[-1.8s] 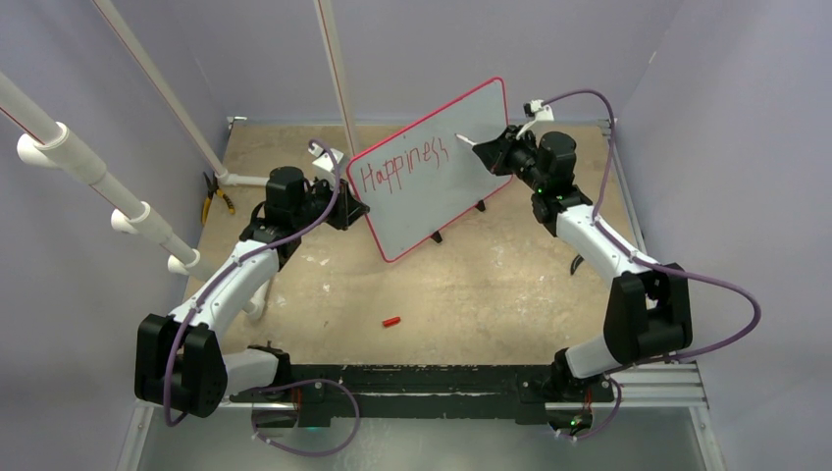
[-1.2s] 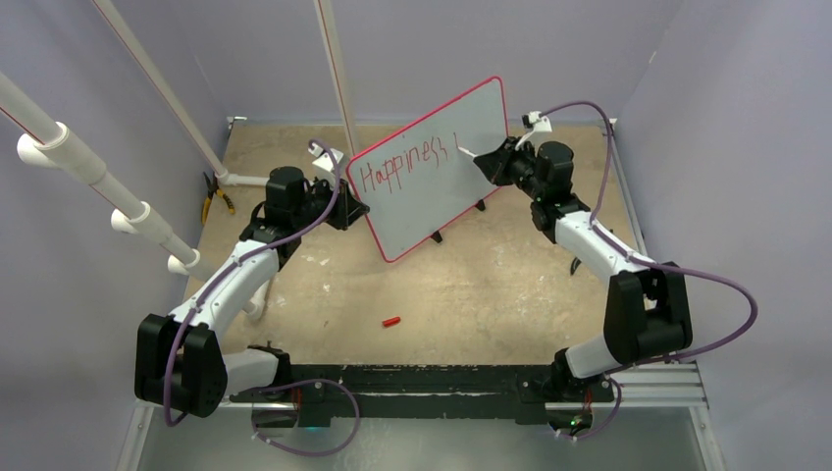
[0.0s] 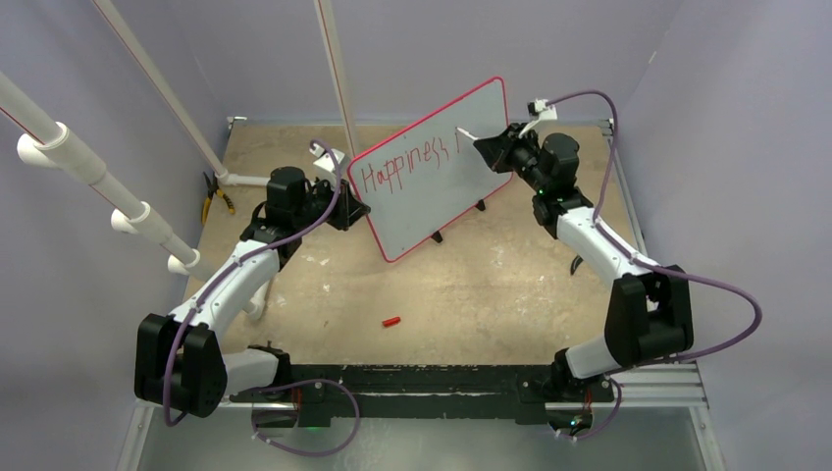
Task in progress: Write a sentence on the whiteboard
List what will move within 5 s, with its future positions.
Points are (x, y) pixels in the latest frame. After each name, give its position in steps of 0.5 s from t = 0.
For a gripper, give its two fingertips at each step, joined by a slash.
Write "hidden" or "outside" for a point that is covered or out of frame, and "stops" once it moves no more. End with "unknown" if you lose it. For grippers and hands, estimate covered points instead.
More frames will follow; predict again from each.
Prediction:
robot's right gripper: (477, 141)/(479, 141) (477, 140)/(479, 140) (480, 140)/(481, 140) (479, 155)/(481, 155) (480, 157)/(482, 157) (482, 143)/(483, 143) (480, 141)/(482, 141) (484, 138)/(485, 138) (484, 146)/(485, 146) (485, 154)/(487, 154) (489, 153)/(490, 153)

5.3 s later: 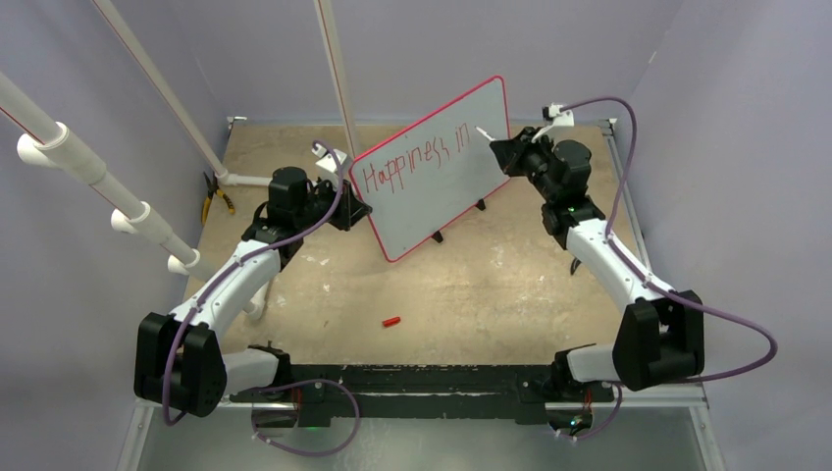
white marker pen: (493, 142) (493, 143) (491, 135) (488, 162) (429, 223) (413, 232) (407, 230) (410, 233) (413, 226) (413, 225) (419, 240)
robot's right gripper: (494, 142)/(496, 142) (495, 143)/(496, 143) (493, 136)/(494, 136) (489, 160)/(490, 160) (430, 222)/(431, 222) (413, 231)/(414, 230) (408, 228)/(409, 227) (411, 233)/(412, 232) (414, 224)/(415, 224) (413, 222)/(414, 221) (419, 240)/(420, 239)

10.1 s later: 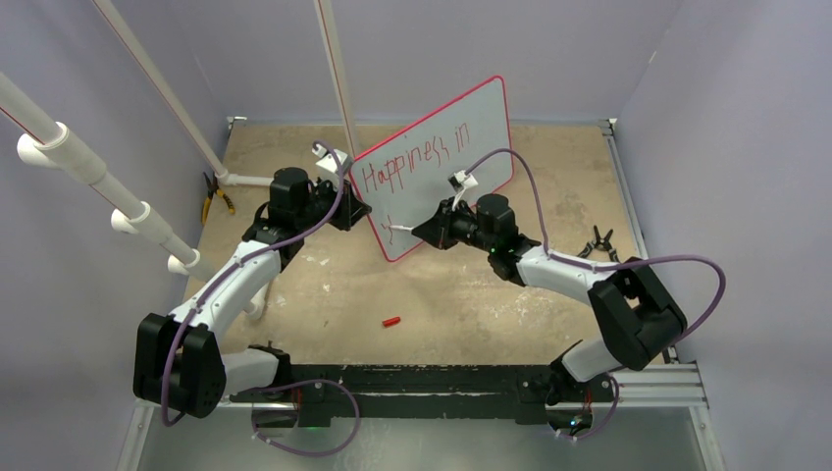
white marker pen: (412, 230) (416, 223) (420, 216) (423, 226) (426, 220) (423, 214) (420, 216) (434, 207) (434, 208) (434, 213) (436, 218)
robot's right gripper: (415, 228)/(416, 228) (423, 212)/(424, 211) (421, 215)/(422, 215) (425, 227)/(426, 226) (428, 218)/(430, 217) (425, 213)/(426, 213) (422, 215)/(423, 215) (434, 207)/(435, 207) (435, 208)/(436, 208) (434, 210)/(435, 209) (437, 217)/(438, 217)

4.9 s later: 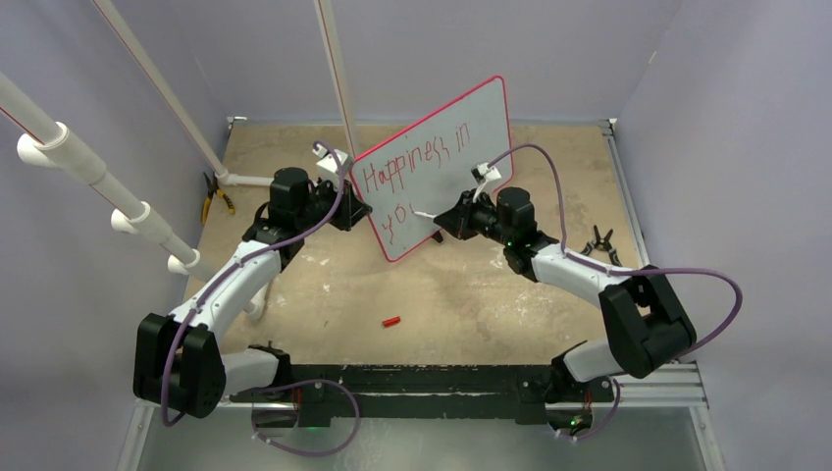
white marker pen: (435, 219) (437, 218) (438, 211) (438, 207) (439, 211) (440, 212) (445, 207) (445, 203) (443, 203) (446, 207) (448, 212)
robot's right gripper: (436, 217)/(437, 217) (439, 218)/(440, 217) (439, 207)/(441, 207) (439, 205)/(441, 204) (441, 211)/(443, 211) (443, 211)/(444, 211) (446, 212)/(447, 211) (446, 201)/(447, 201) (445, 201)/(446, 200) (448, 203)/(449, 203) (449, 213)/(451, 213)

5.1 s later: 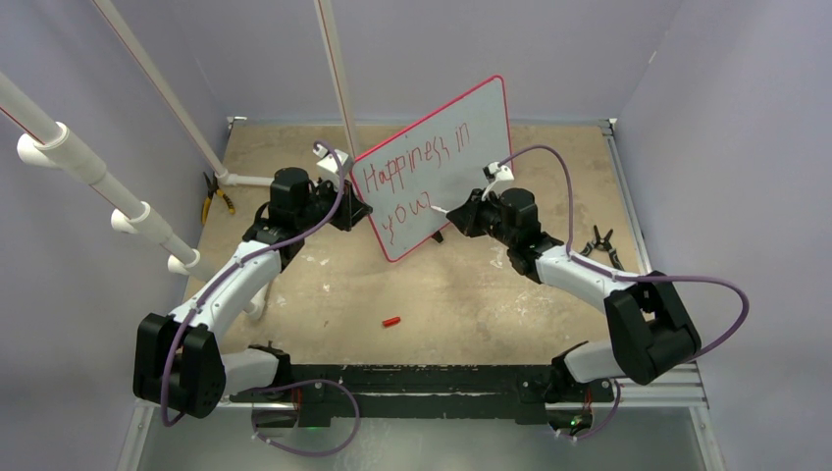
white marker pen: (449, 213) (447, 210) (446, 203) (448, 200) (457, 192) (468, 184) (469, 192) stops
robot's right gripper: (449, 213)/(451, 213) (449, 209)/(450, 209) (448, 202)/(449, 202) (451, 200)/(452, 199) (454, 196)/(455, 196) (479, 182)/(480, 182) (471, 192)/(472, 192) (468, 195)/(470, 195) stops

